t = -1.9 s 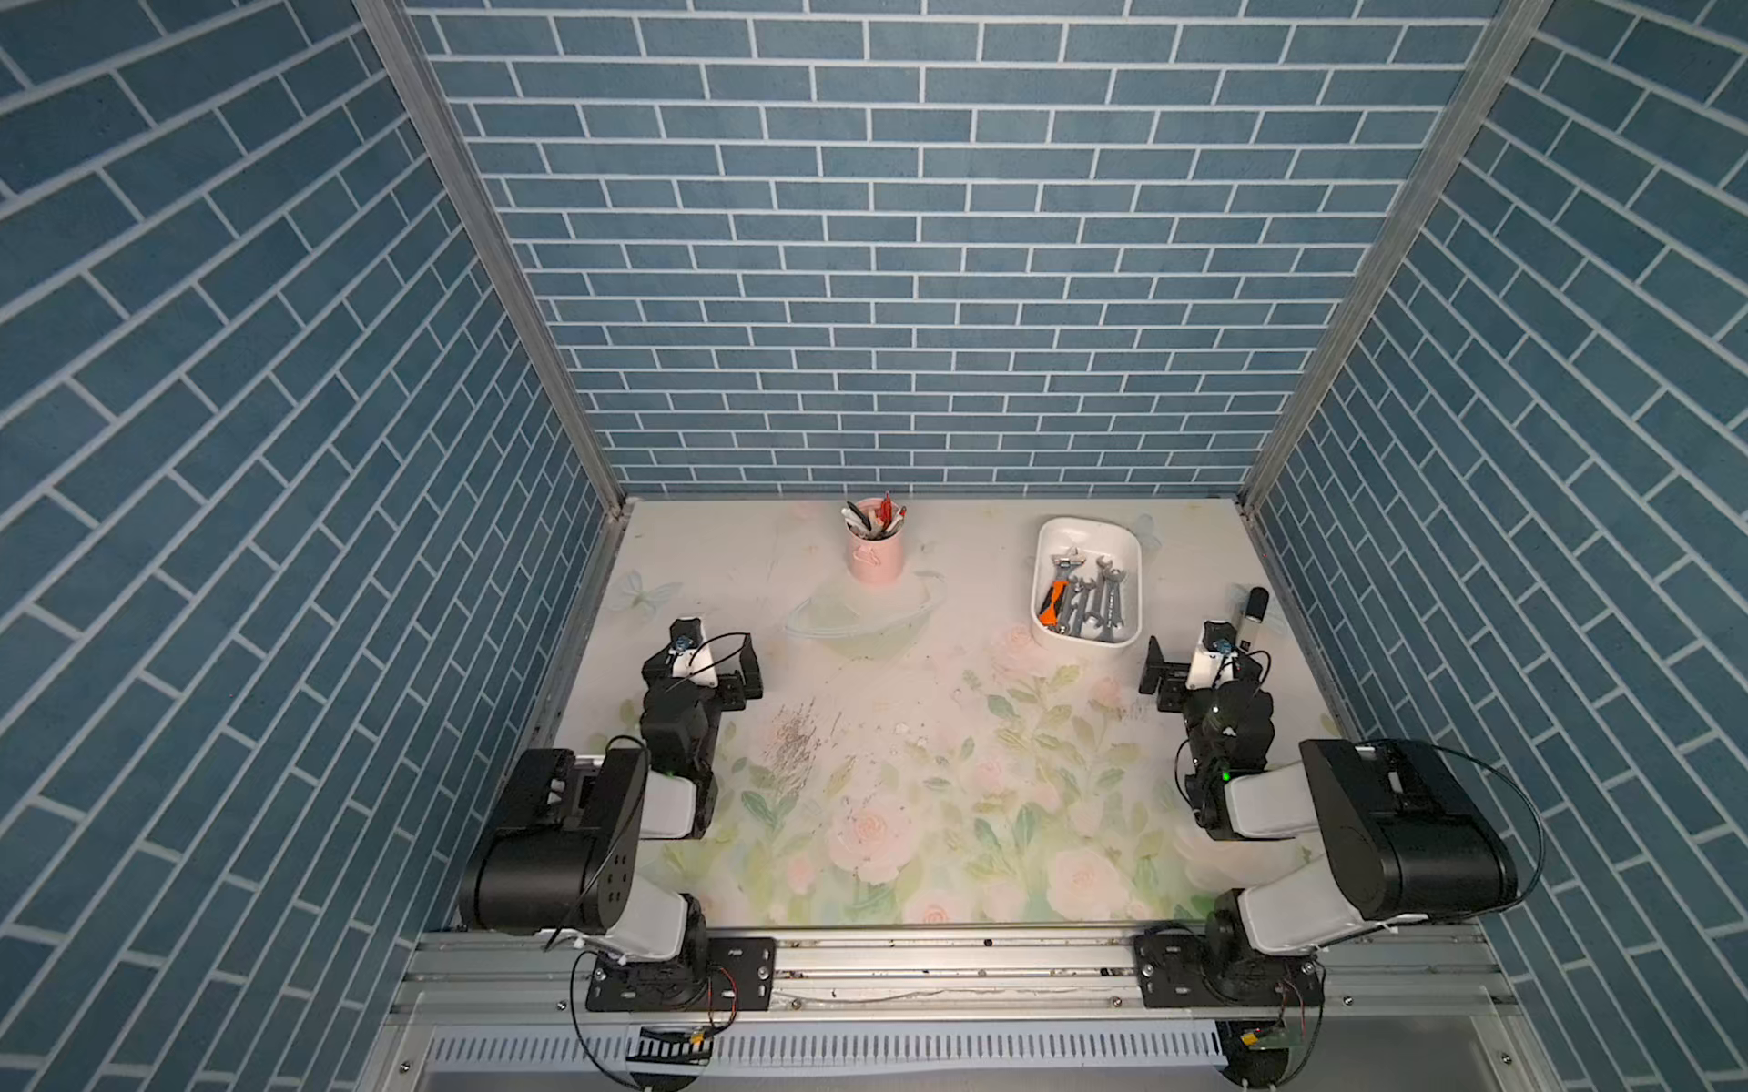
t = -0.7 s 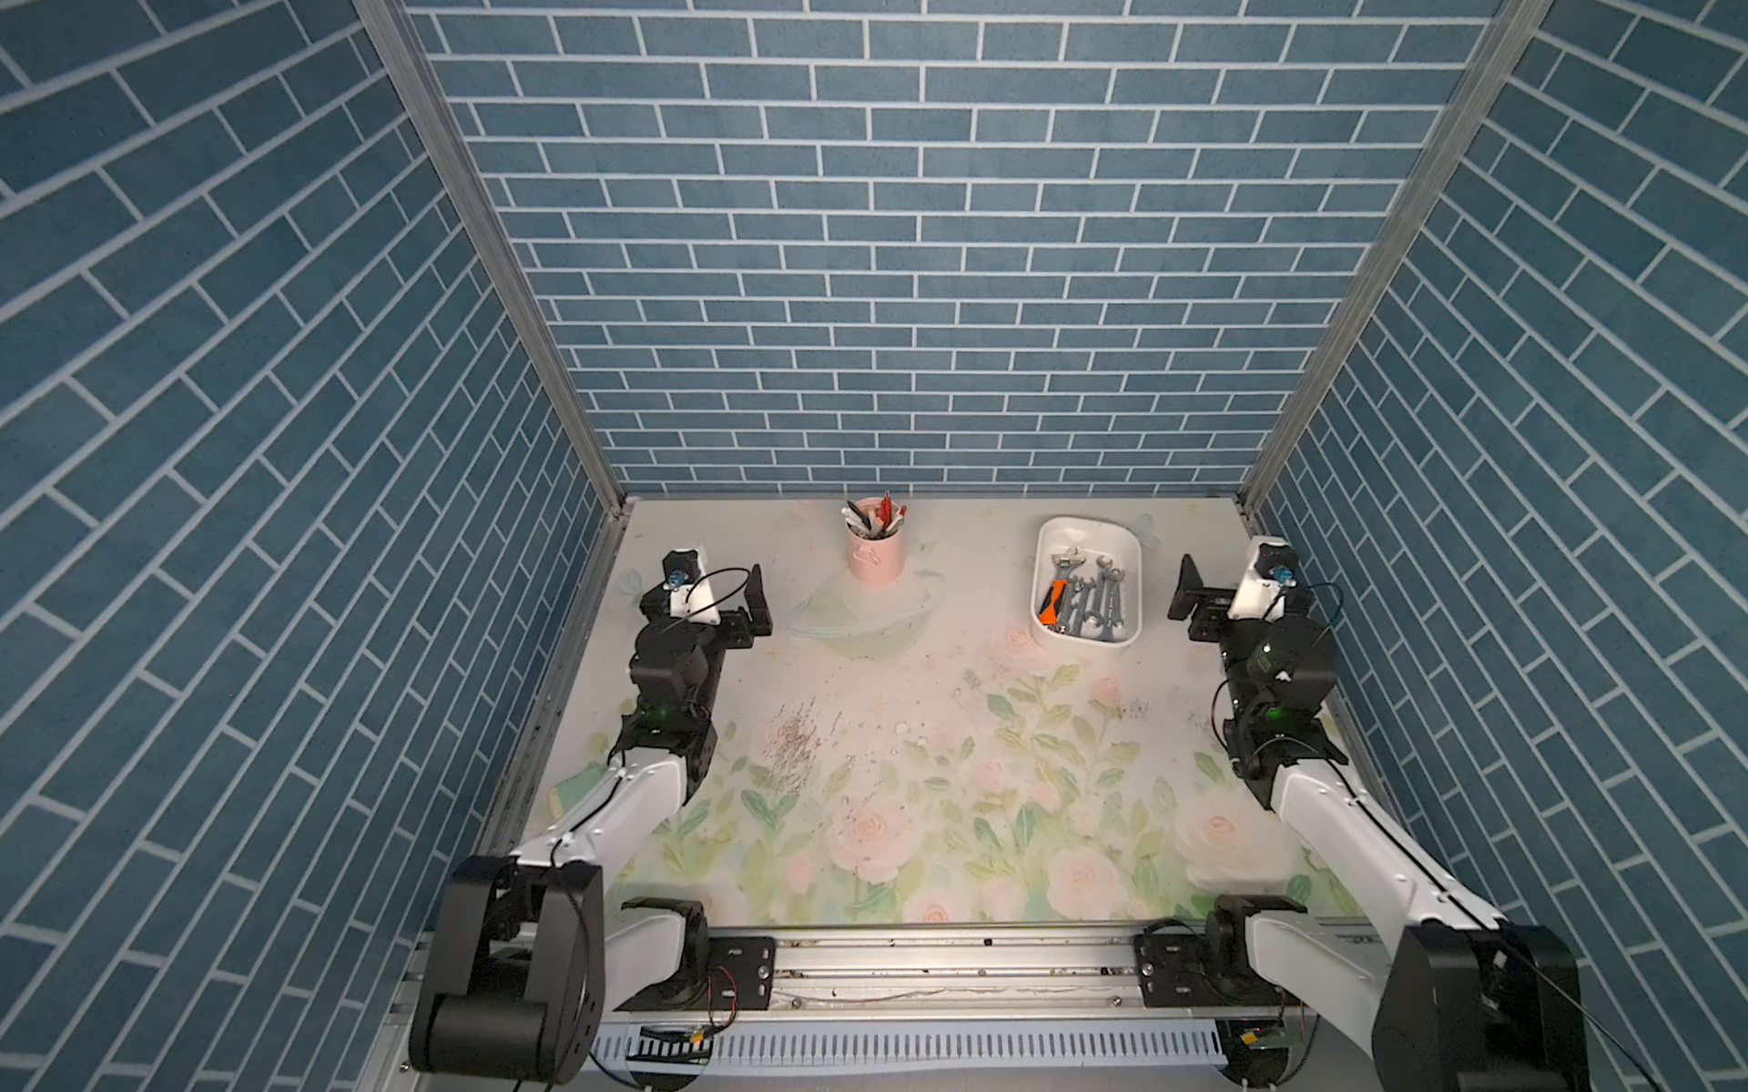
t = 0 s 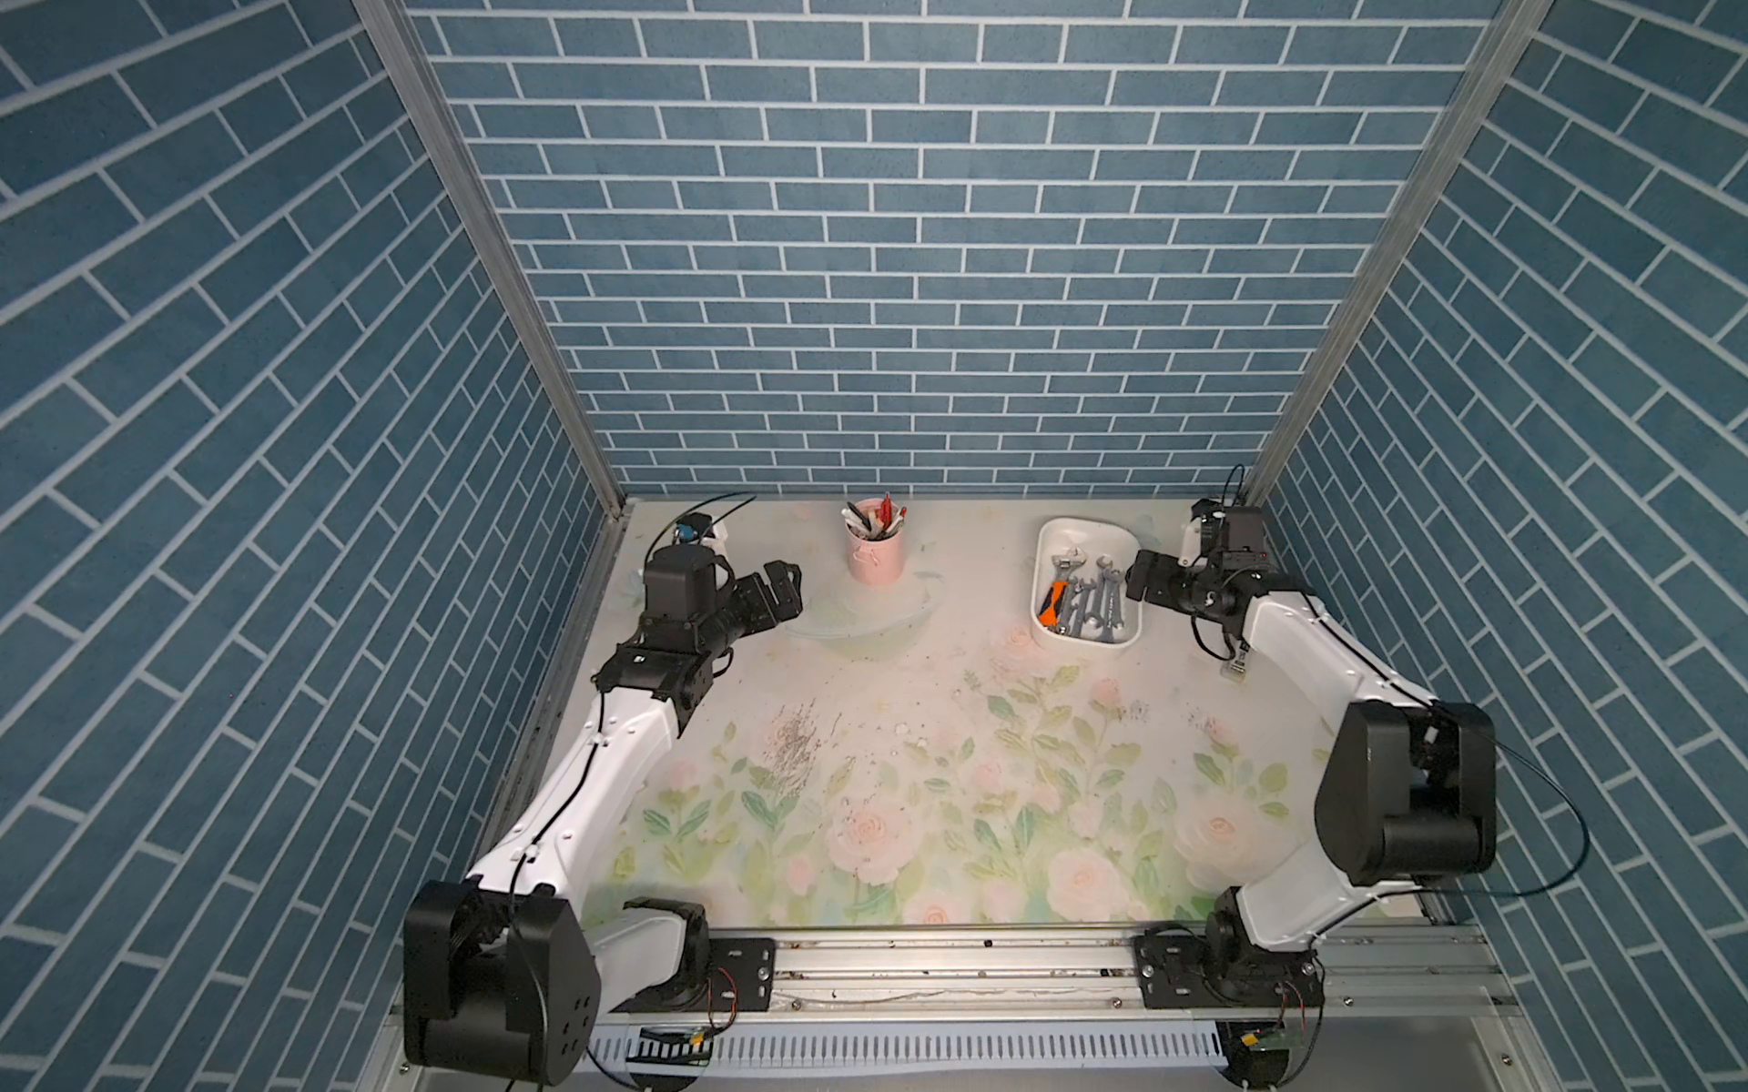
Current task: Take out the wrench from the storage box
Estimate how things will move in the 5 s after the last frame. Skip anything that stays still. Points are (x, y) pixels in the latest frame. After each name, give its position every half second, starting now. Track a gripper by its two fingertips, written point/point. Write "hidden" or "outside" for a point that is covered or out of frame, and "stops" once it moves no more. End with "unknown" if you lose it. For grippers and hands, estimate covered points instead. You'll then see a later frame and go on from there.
white storage box: (1087, 581) (1087, 581) (1087, 582) (1084, 584) (1053, 618) (1011, 663) (979, 685) (972, 688) (963, 688) (948, 692) (942, 693)
orange-handled adjustable wrench: (1057, 590) (1057, 590) (1057, 590) (1057, 590) (1023, 626) (979, 671) (944, 698) (937, 702) (930, 702) (915, 706) (909, 707)
silver wrench: (1090, 601) (1090, 601) (1090, 601) (1087, 603) (1056, 639) (1011, 684) (979, 710) (972, 713) (963, 713) (948, 717) (942, 718)
small silver wrench: (1071, 603) (1071, 603) (1070, 603) (1068, 606) (1034, 642) (989, 687) (955, 712) (948, 715) (938, 716) (922, 719) (915, 721)
robot's left gripper: (739, 589)/(799, 570) (770, 620)/(820, 608) (803, 629)/(834, 624) (829, 627)/(859, 624) (855, 635)/(900, 632) (895, 659)/(939, 658) (912, 677)/(933, 676) (911, 679)/(915, 678) (901, 680)/(905, 679) (883, 684)/(887, 683) (885, 658)/(921, 658)
robot's right gripper: (1127, 573)/(1184, 589) (1121, 573)/(1153, 582) (1126, 584)/(1138, 587) (1129, 590)/(1133, 591) (1100, 619)/(1104, 620) (1056, 663)/(1060, 663) (1011, 685)/(1021, 687) (1009, 689)/(1029, 692) (1007, 676)/(1027, 679) (1005, 676)/(1024, 680) (1008, 662)/(1032, 666)

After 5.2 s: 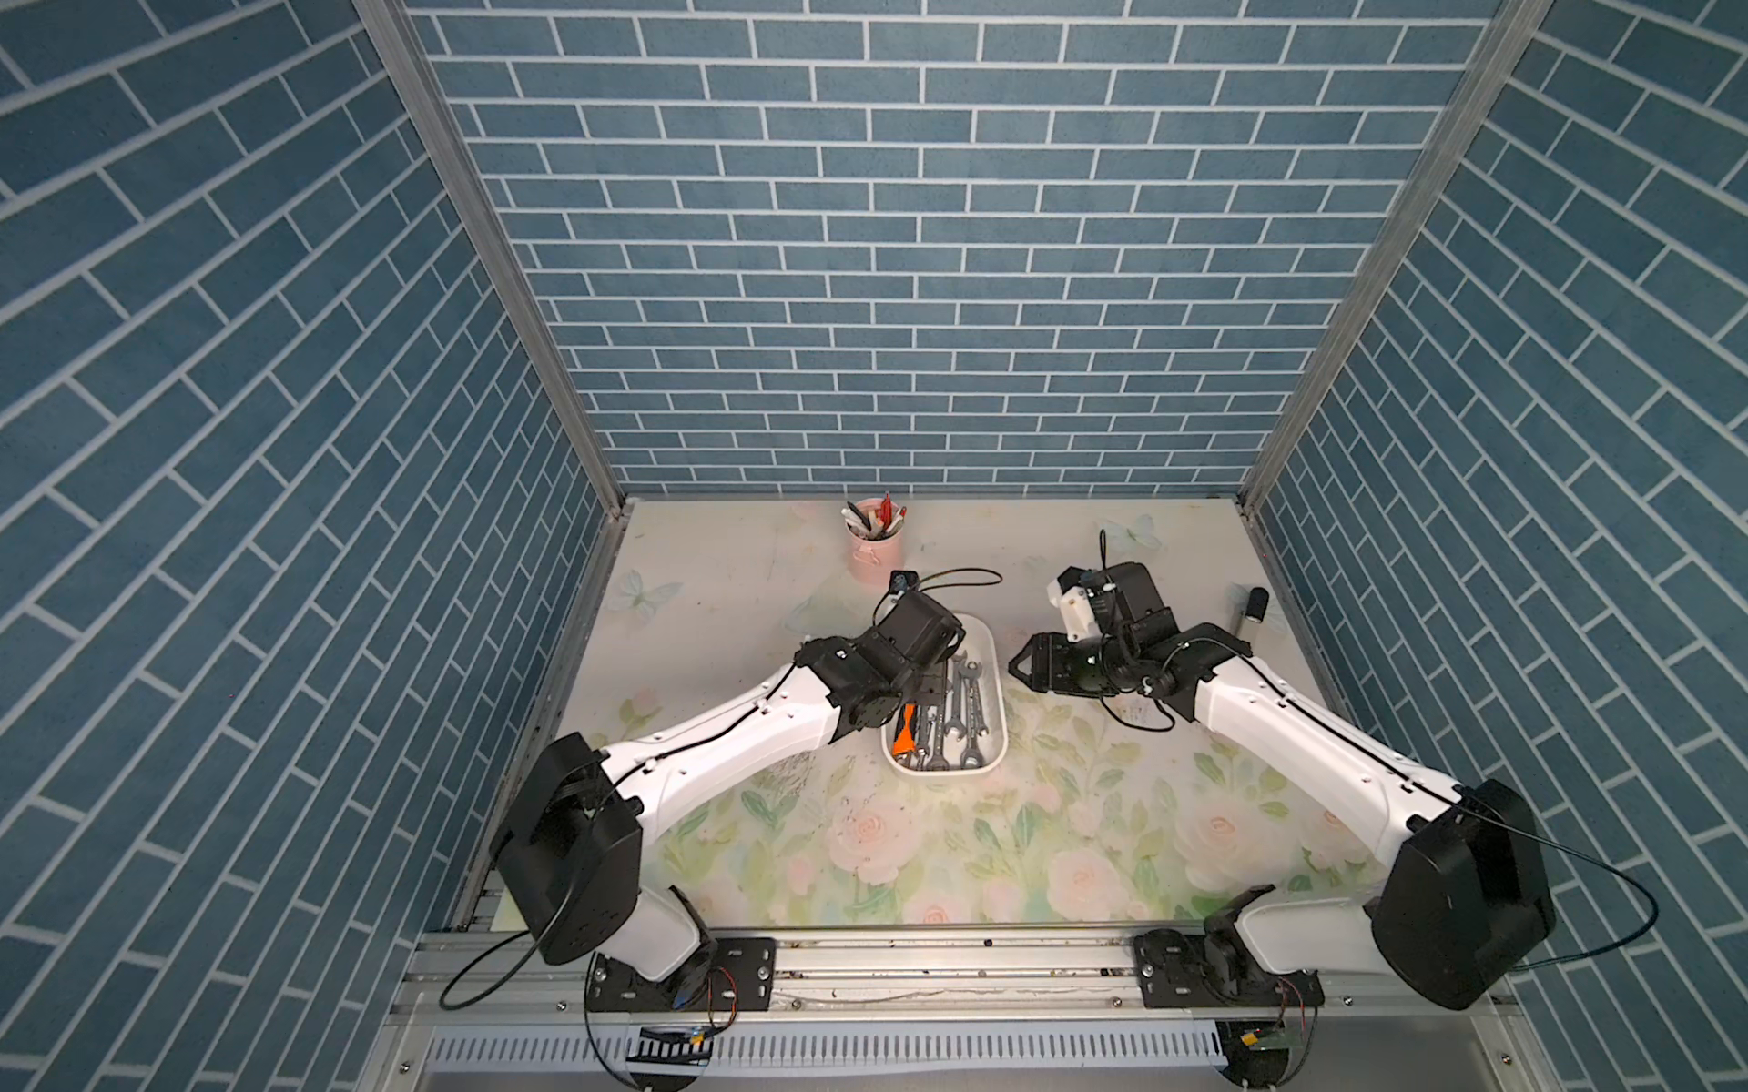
orange-handled adjustable wrench: (909, 707) (909, 707) (909, 707) (909, 707) (916, 707) (920, 707) (920, 704) (912, 680) (858, 658) (846, 682) (841, 695)
robot's left gripper: (897, 662)/(938, 665) (912, 695)/(945, 701) (912, 699)/(938, 703) (903, 698)/(933, 702) (911, 701)/(934, 704) (915, 701)/(932, 703) (913, 699)/(929, 701) (907, 672)/(925, 674) (851, 646)/(869, 645) (831, 682)/(848, 682) (835, 690)/(851, 690)
robot's right gripper: (1009, 668)/(1040, 672) (1027, 700)/(1082, 705) (1036, 707)/(1092, 712) (1038, 707)/(1093, 713) (1034, 709)/(1089, 715) (1033, 708)/(1088, 715) (1032, 708)/(1086, 714) (1030, 702)/(1084, 709) stops

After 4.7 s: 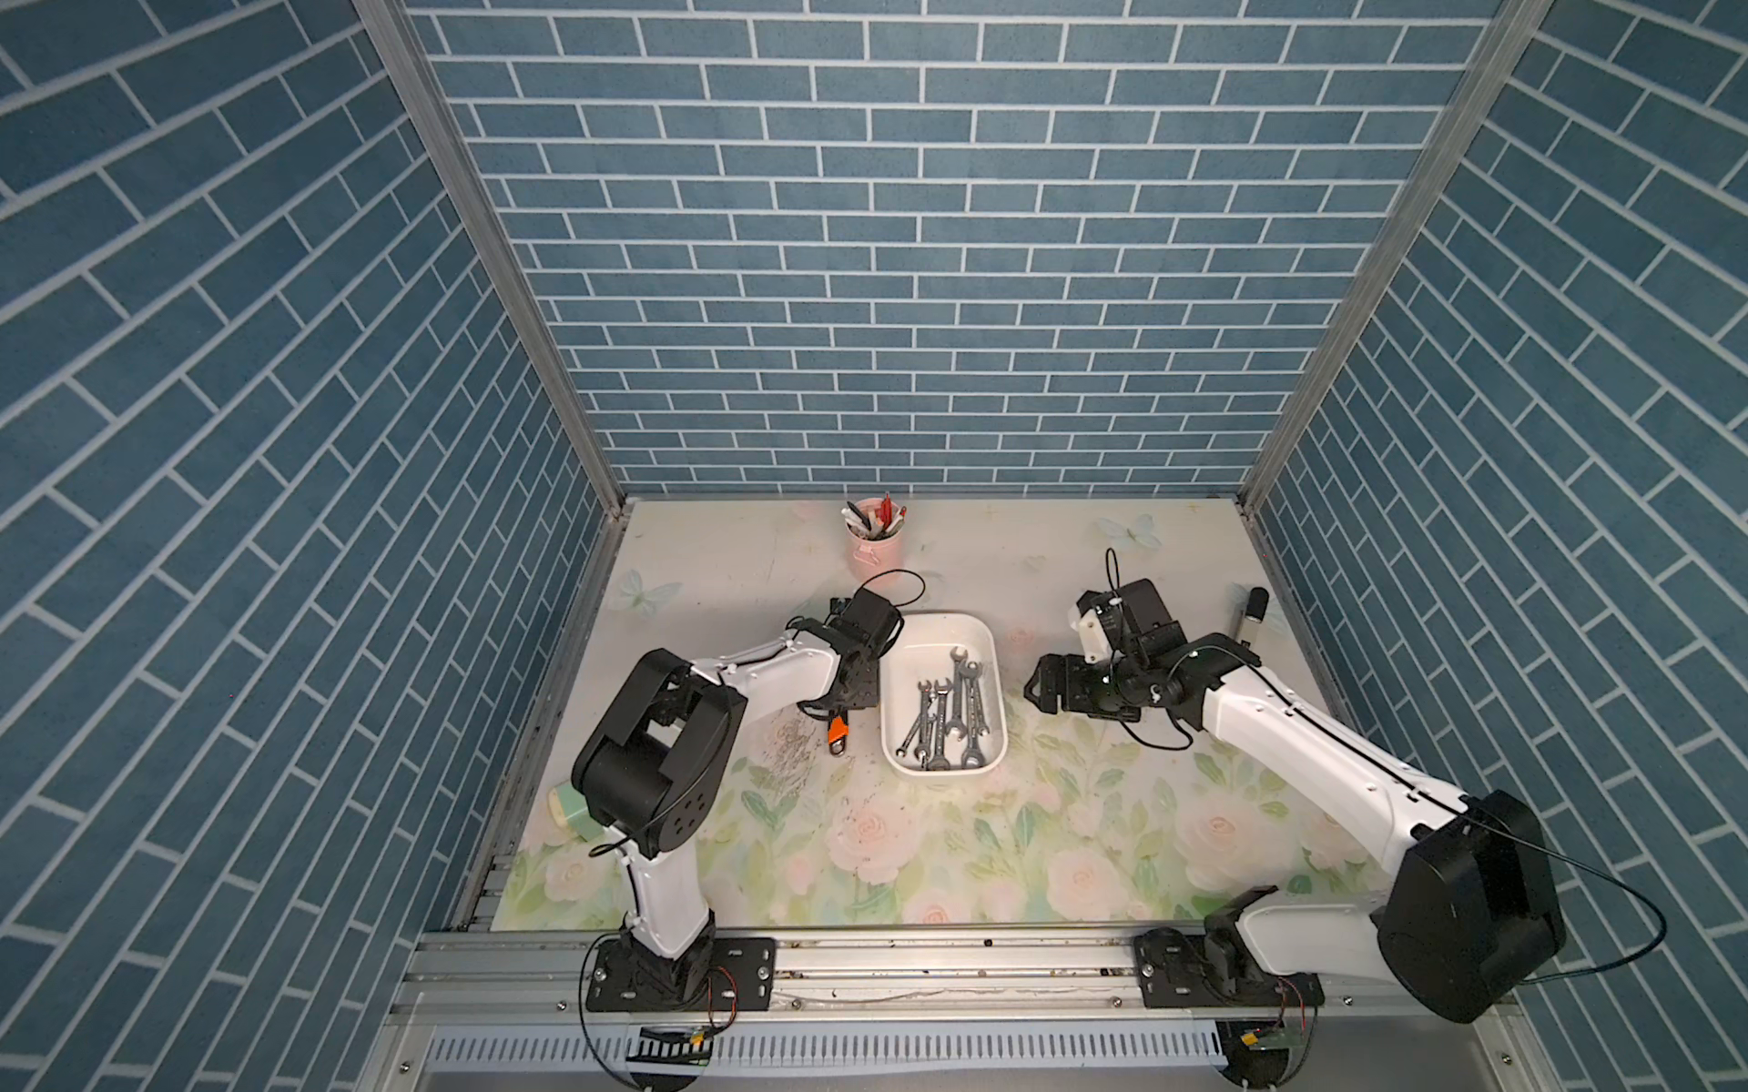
robot's left gripper: (832, 691)/(849, 691) (835, 693)/(851, 692) (829, 693)/(856, 692) (817, 661)/(855, 657) (787, 632)/(830, 625) (771, 644)/(814, 635) stops
robot's right gripper: (1027, 691)/(1081, 698) (1027, 697)/(1082, 704) (1027, 692)/(1082, 699) (996, 661)/(1054, 663) (921, 667)/(976, 662) (911, 713)/(942, 708) (910, 720)/(935, 716) (915, 714)/(926, 712) (916, 709)/(922, 708) (925, 698)/(928, 697) (932, 684)/(936, 684)

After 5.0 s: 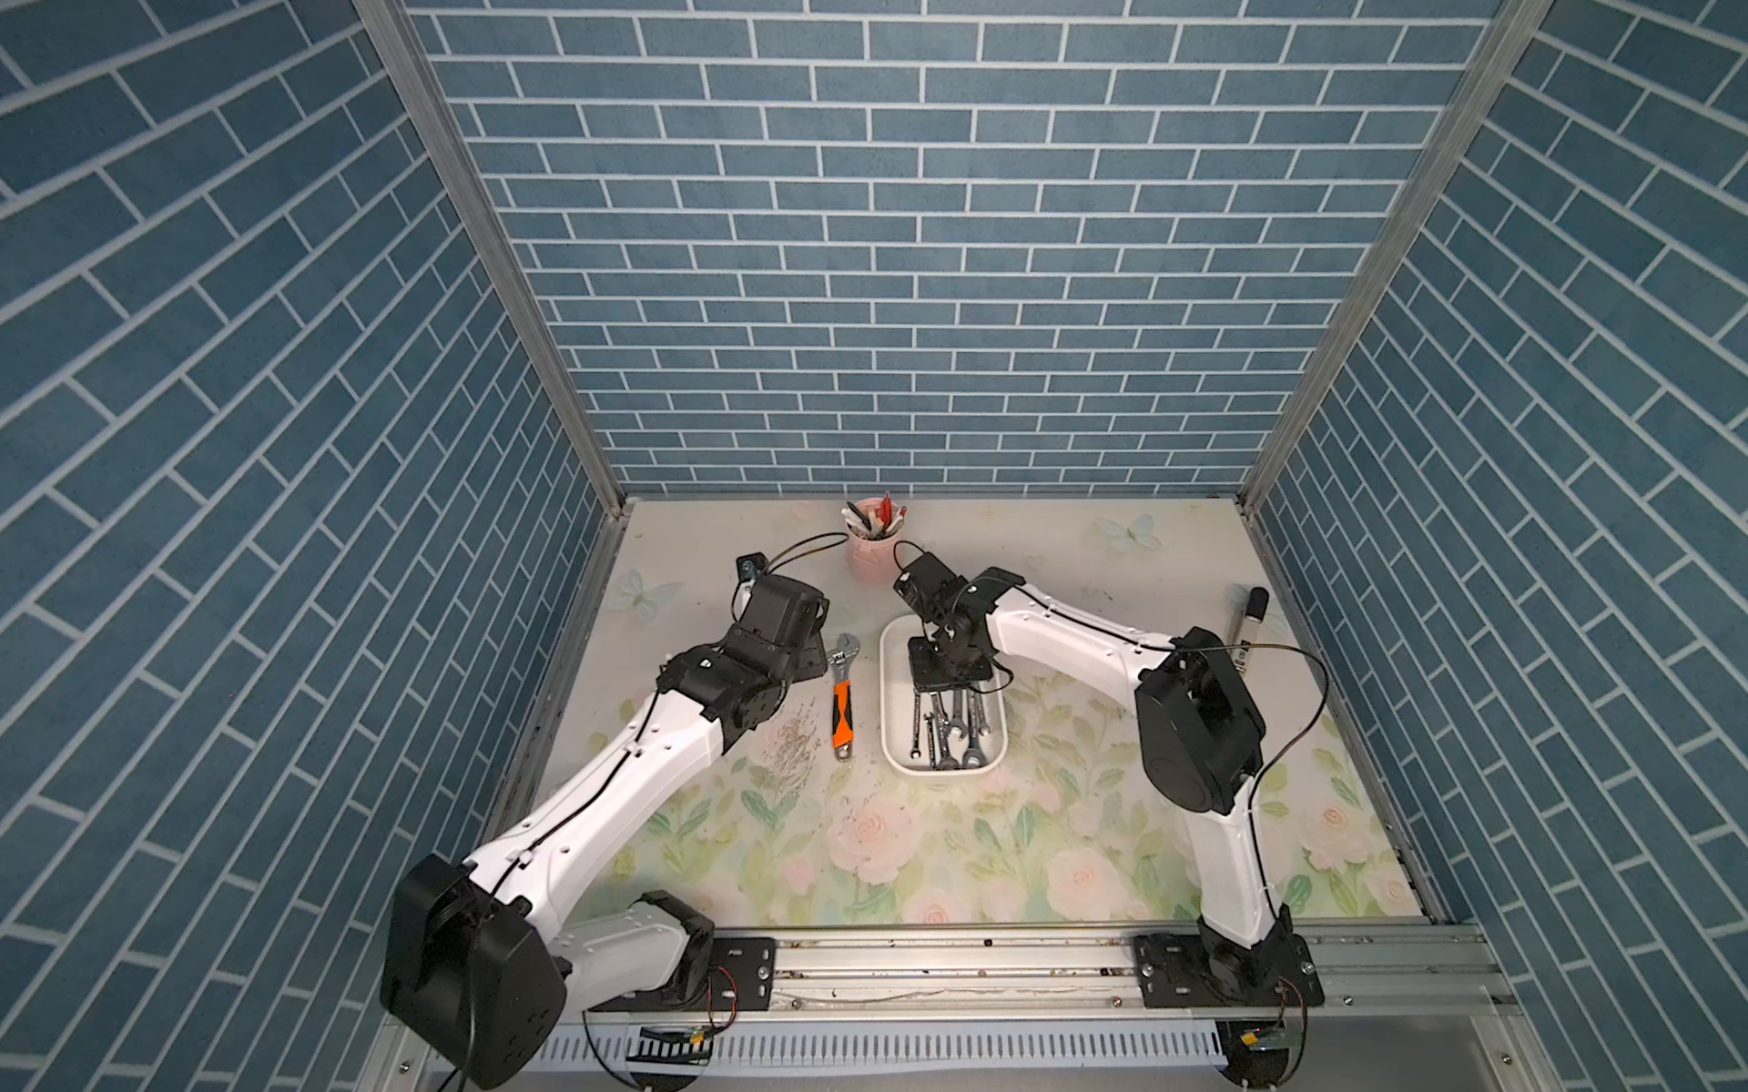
silver wrench: (950, 710) (953, 715) (955, 714) (956, 713) (975, 683) (1027, 673) (1042, 700) stops
robot's left gripper: (766, 644)/(809, 634) (767, 645)/(811, 635) (767, 645)/(810, 635) (767, 646)/(810, 636) (767, 646)/(810, 636) (766, 649)/(809, 639) (768, 651)/(811, 641) (771, 653)/(814, 642) (787, 653)/(829, 643) (881, 640)/(925, 635) (946, 658)/(989, 658)
robot's right gripper: (932, 684)/(935, 684) (947, 696)/(950, 695) (946, 698)/(954, 697) (952, 700)/(952, 700) (958, 693)/(960, 693) (1025, 631)/(1027, 631) (1040, 694)/(1042, 694) (1029, 697)/(1041, 697) (1021, 679)/(1046, 680) (1030, 656)/(1068, 658) (1053, 694)/(1098, 697)

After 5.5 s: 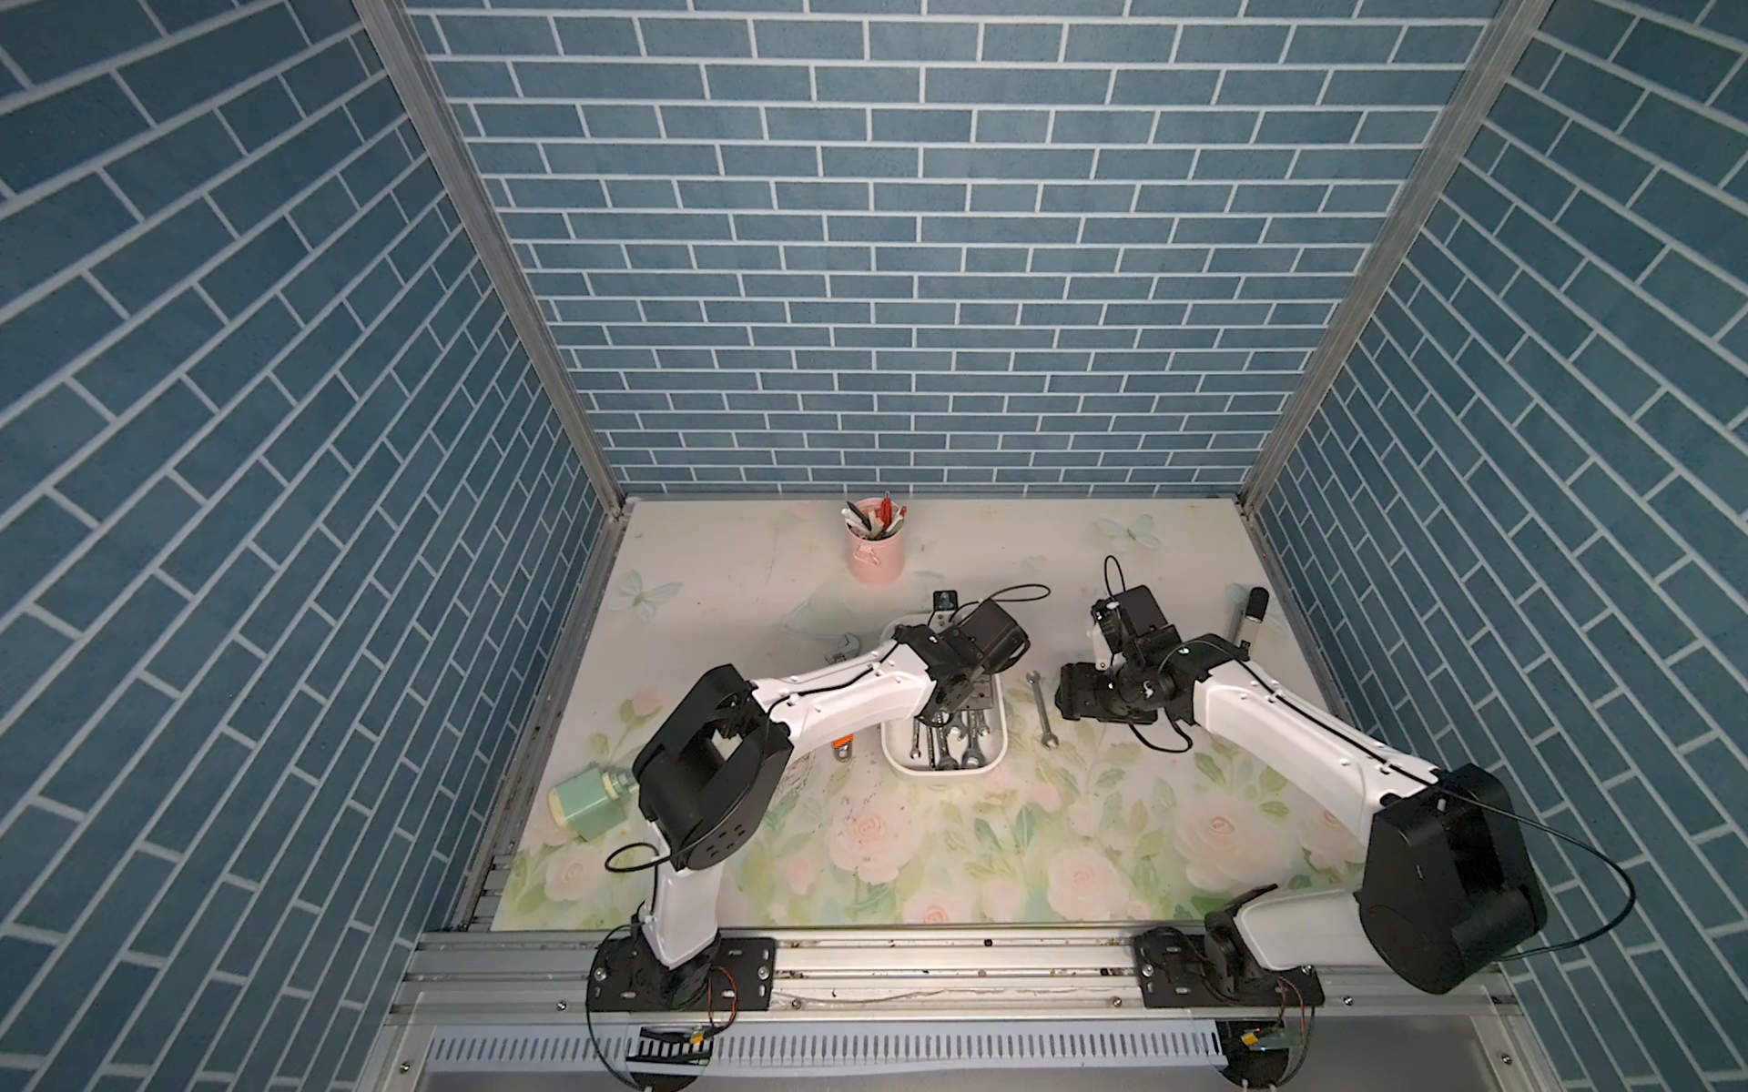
robot's left gripper: (940, 685)/(966, 683) (915, 691)/(937, 690) (906, 700)/(923, 700) (916, 701)/(921, 701) (914, 680)/(919, 680) (873, 626)/(877, 626) (922, 664)/(932, 665) (907, 694)/(922, 696) (908, 697)/(919, 698) (914, 695)/(919, 695) (901, 655)/(906, 655)

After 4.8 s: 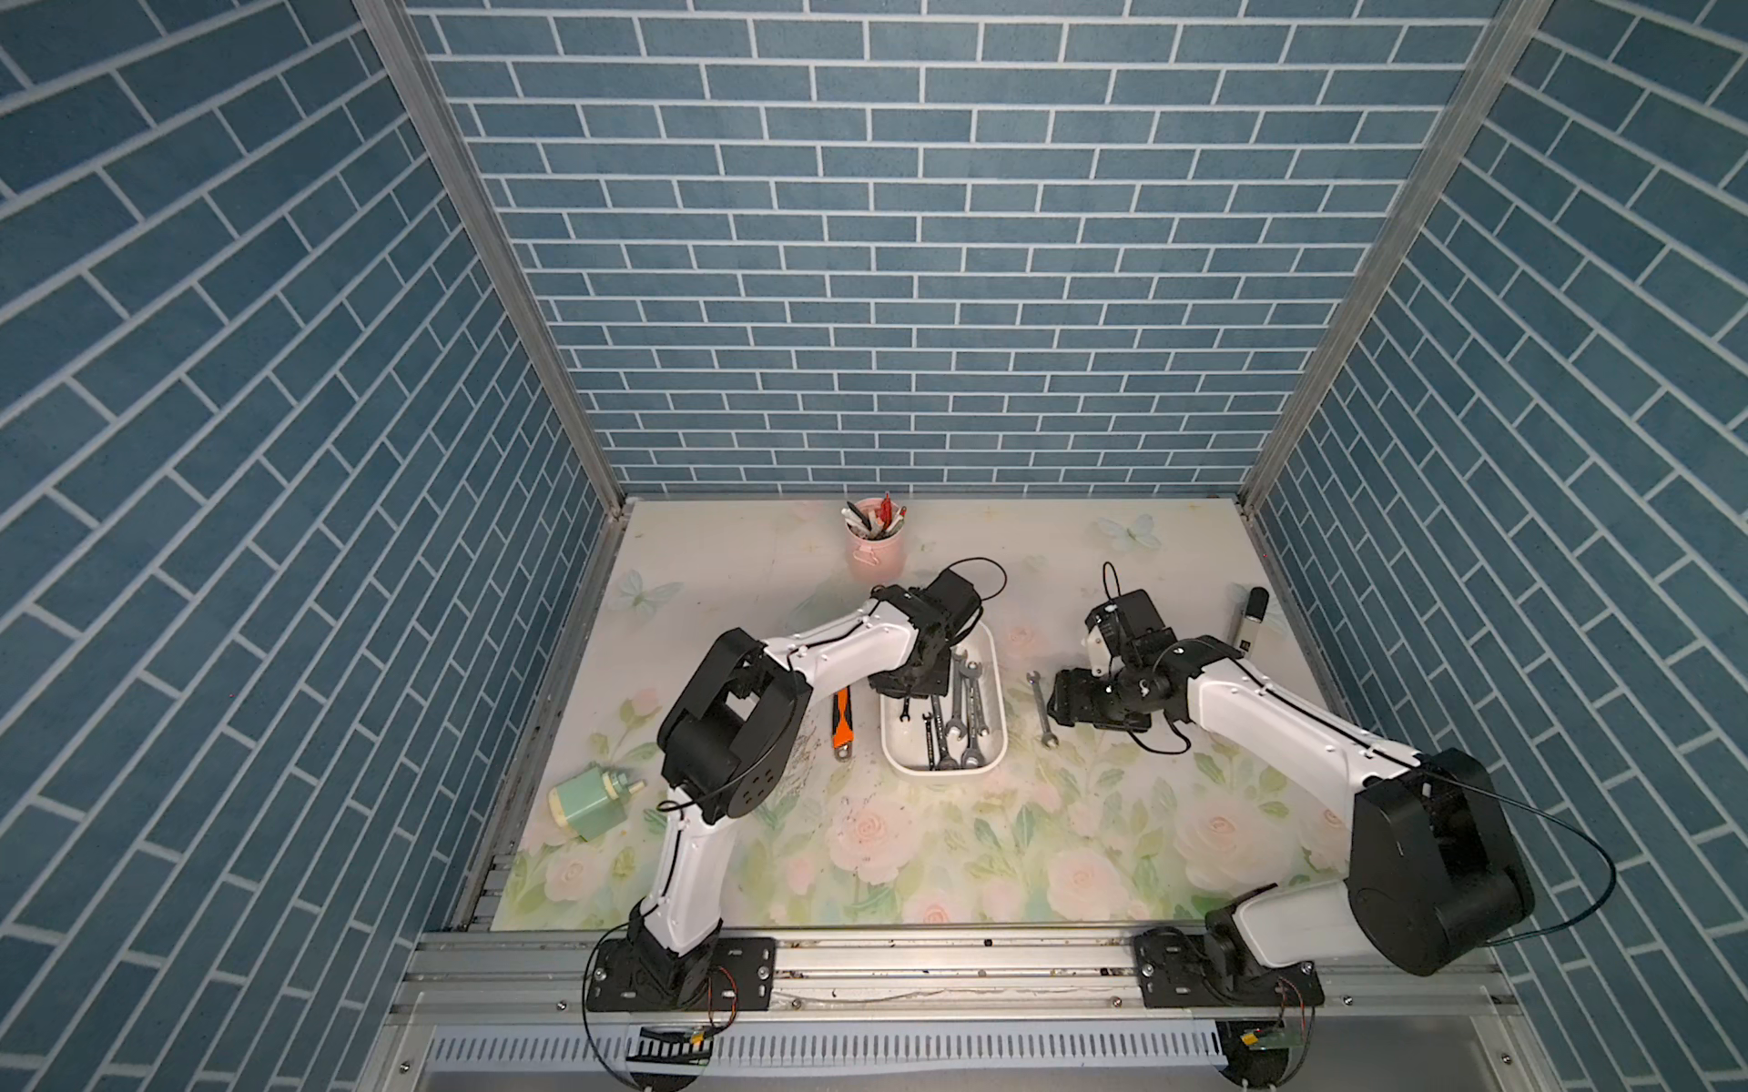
small silver wrench: (909, 685) (918, 699) (918, 699) (918, 699) (918, 698) (918, 684) (909, 669) (864, 684) (820, 699) stops
robot's left gripper: (907, 686)/(912, 686) (869, 634)/(872, 634) (920, 672)/(931, 674) (910, 698)/(924, 700) (914, 698)/(925, 700) (913, 693)/(919, 694) (914, 657)/(920, 657) (844, 634)/(849, 634) (807, 698)/(813, 697) (809, 700)/(817, 699) (787, 669)/(831, 664)
robot's right gripper: (1050, 709)/(1095, 714) (1050, 709)/(1095, 714) (1049, 710)/(1094, 715) (1048, 710)/(1094, 715) (1048, 710)/(1093, 715) (1047, 712)/(1093, 717) (1047, 712)/(1093, 717) (1048, 713)/(1093, 718) (1046, 699)/(1092, 704) (1023, 660)/(1069, 665) (943, 656)/(990, 656)

